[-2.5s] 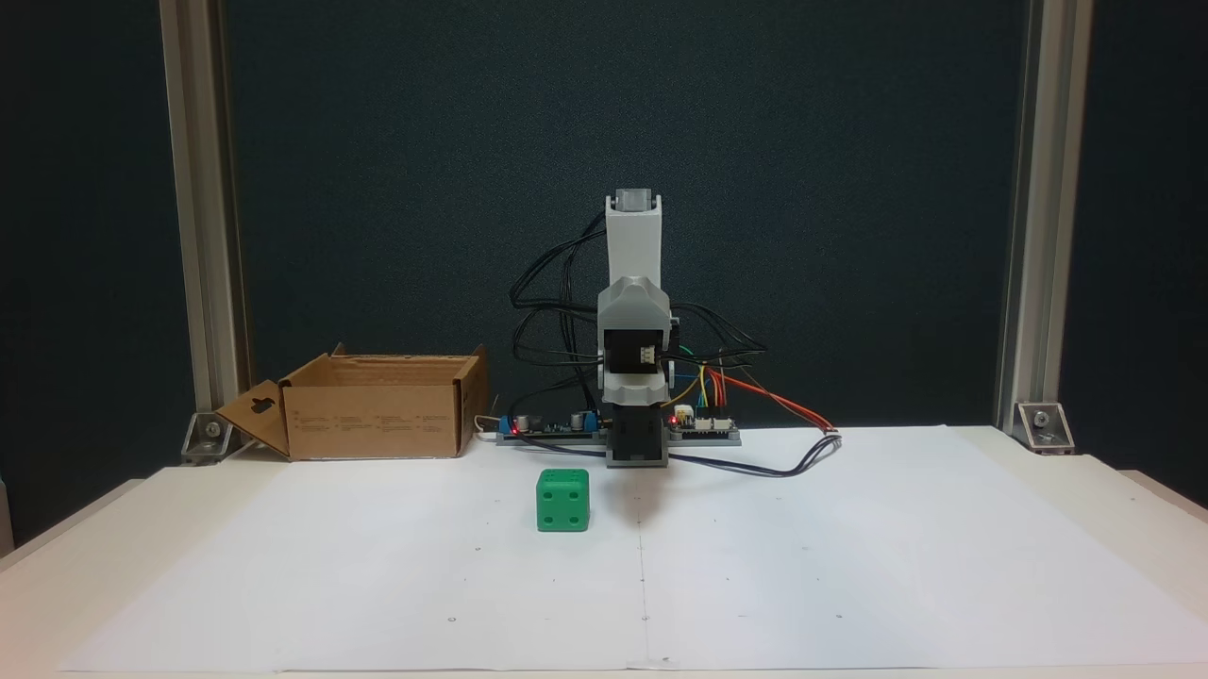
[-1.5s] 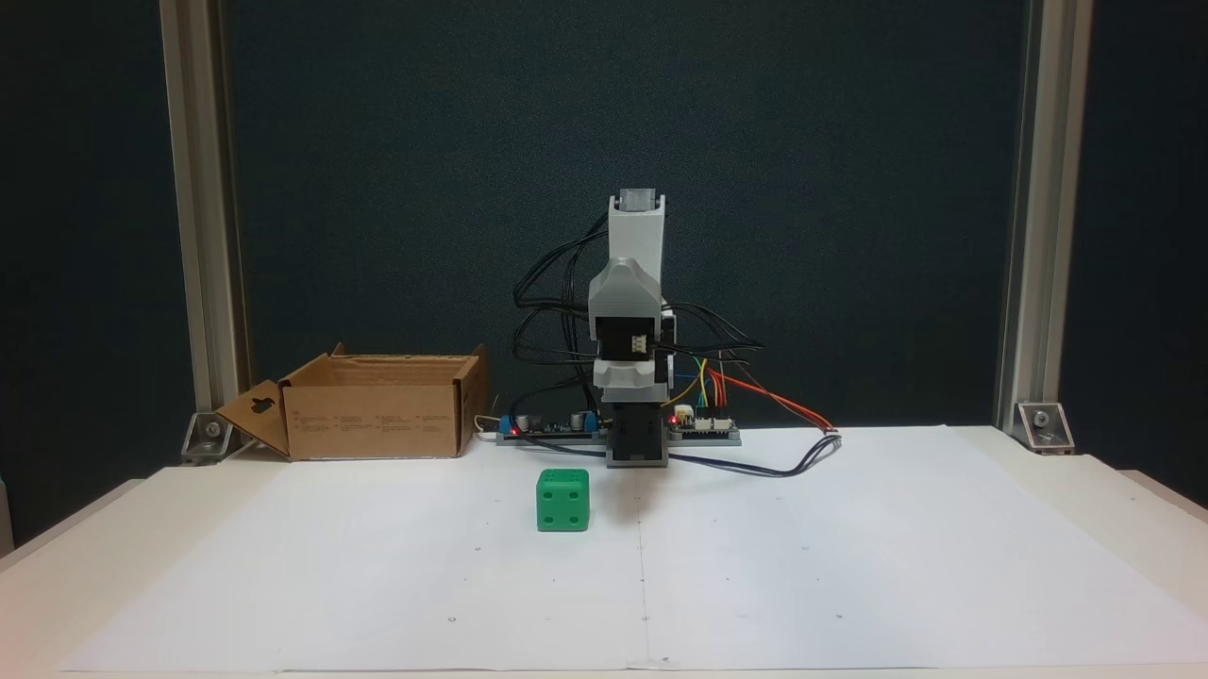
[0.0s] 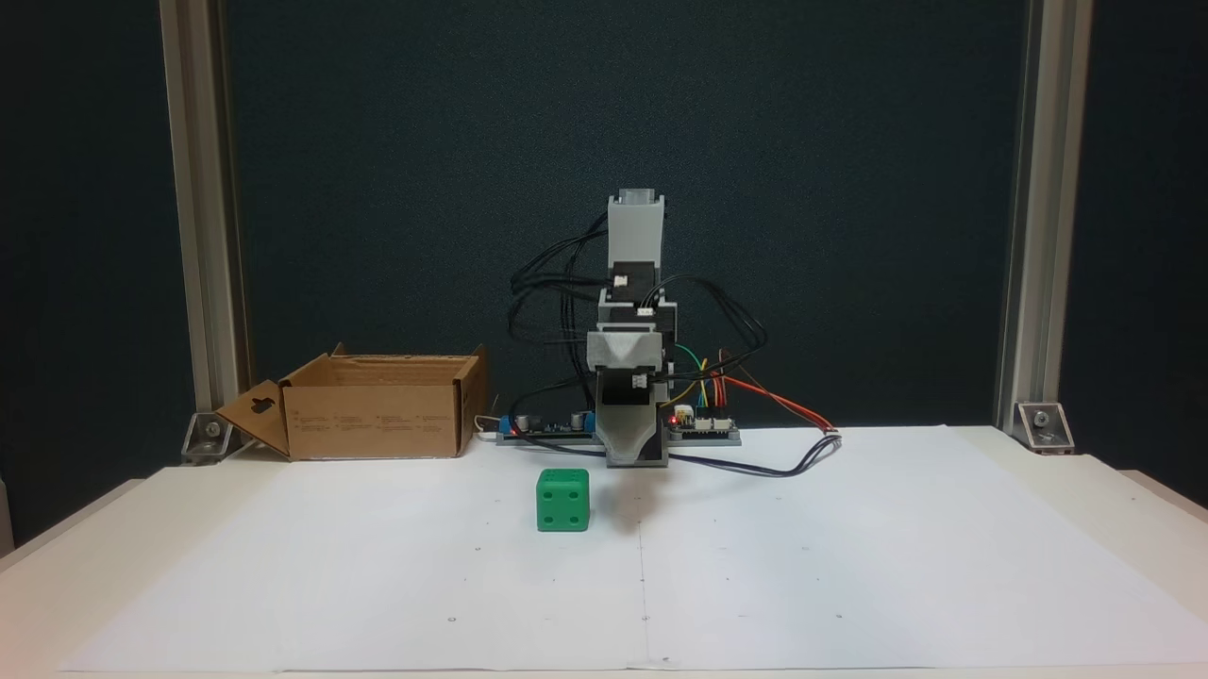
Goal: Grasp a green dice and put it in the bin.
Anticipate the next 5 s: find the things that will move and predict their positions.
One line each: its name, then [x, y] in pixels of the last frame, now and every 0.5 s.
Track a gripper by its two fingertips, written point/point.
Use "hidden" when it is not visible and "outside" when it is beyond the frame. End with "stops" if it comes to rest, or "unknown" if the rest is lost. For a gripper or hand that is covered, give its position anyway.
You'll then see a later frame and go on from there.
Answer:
robot gripper: [621, 334]/[621, 460] [612, 353]/[617, 420] [599, 370]/[609, 389] [572, 381]/[589, 392] [563, 395]/[581, 399] [553, 415]/[575, 413] [544, 437]/[569, 430] [544, 451]/[570, 441] [545, 481]/[572, 465] [542, 496]/[570, 479] [546, 511]/[573, 492]

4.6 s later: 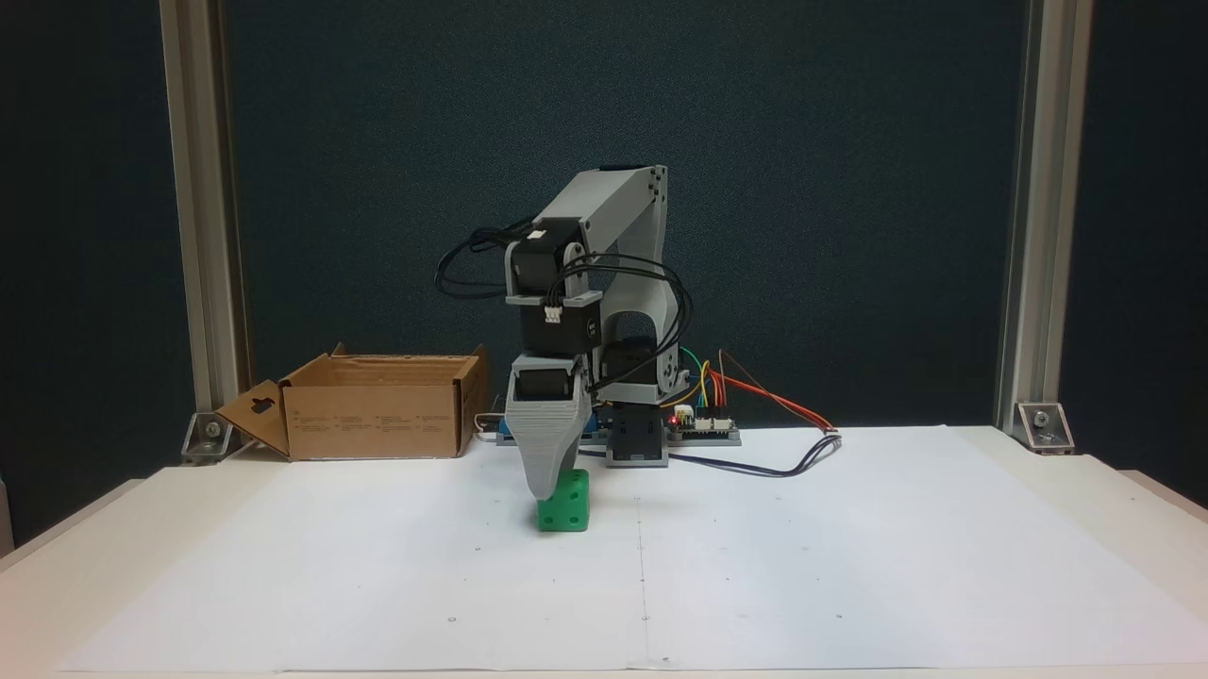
green dice: [562, 500] [562, 500] [562, 500] [562, 500] [562, 500] [562, 499] [552, 453] [518, 383] [470, 378] [421, 373] hidden
robot gripper: [542, 498]/[570, 481] [547, 515]/[574, 494] [549, 517]/[574, 496] [547, 529]/[573, 504] [551, 536]/[573, 510] [558, 533]/[573, 510] [546, 484]/[561, 467] [507, 410]/[531, 399] [449, 397]/[490, 388] [391, 385]/[449, 377] [358, 357]/[428, 364]

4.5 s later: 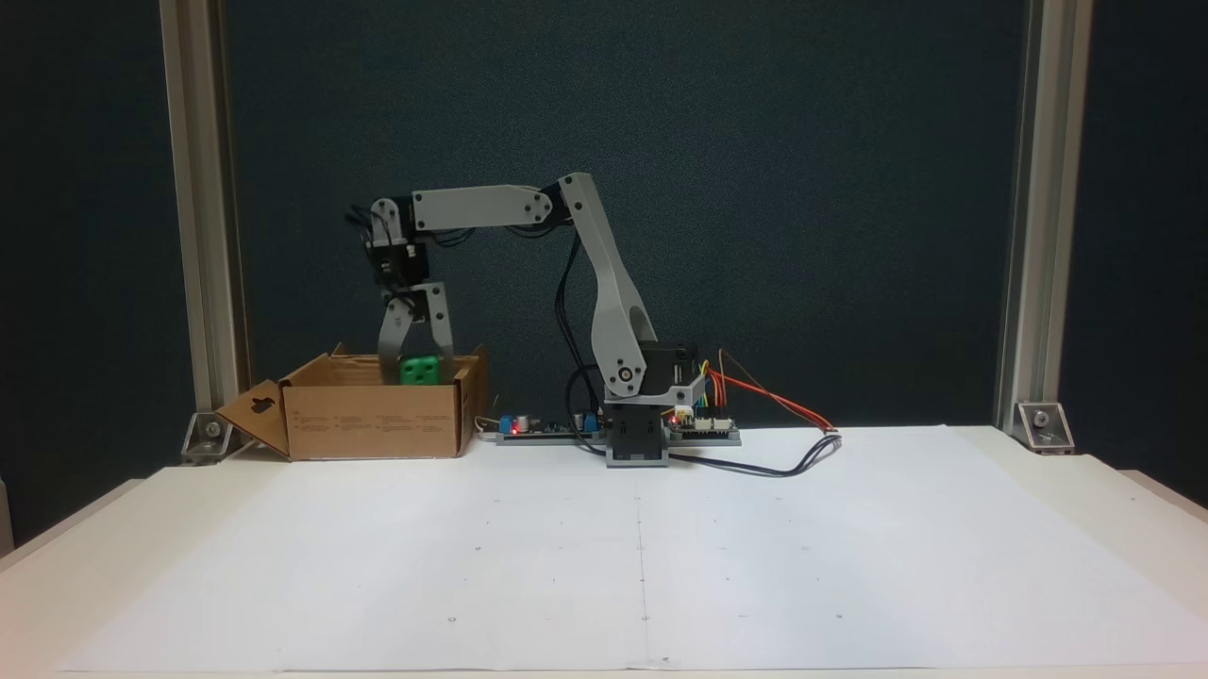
robot gripper: [391, 385]/[449, 377] [358, 357]/[428, 364] [325, 330]/[406, 351] [447, 324]/[494, 365] [569, 317]/[583, 380] [643, 316]/[637, 400] [645, 323]/[638, 428] [646, 316]/[638, 431] [645, 333]/[637, 440] [644, 301]/[636, 407] [644, 281]/[636, 390]

